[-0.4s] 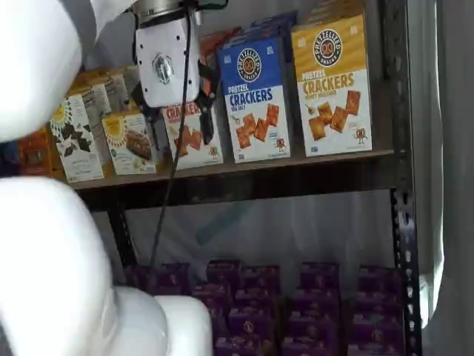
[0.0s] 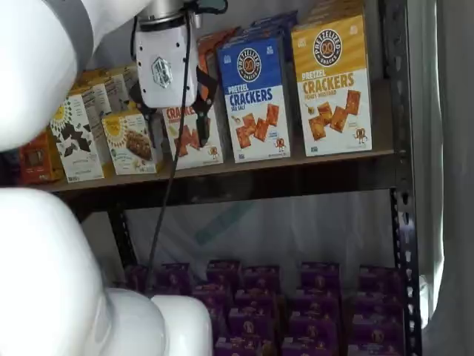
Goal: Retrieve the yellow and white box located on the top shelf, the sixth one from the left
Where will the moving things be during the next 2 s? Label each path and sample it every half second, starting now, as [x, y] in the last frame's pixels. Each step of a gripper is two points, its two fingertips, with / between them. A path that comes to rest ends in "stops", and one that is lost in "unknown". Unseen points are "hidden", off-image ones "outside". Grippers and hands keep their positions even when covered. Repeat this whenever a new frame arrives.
white gripper with black fingers: [154, 150]/[202, 147] [166, 150]/[215, 142] [194, 133]/[239, 123] [217, 114]/[264, 103] [241, 96]/[288, 84]

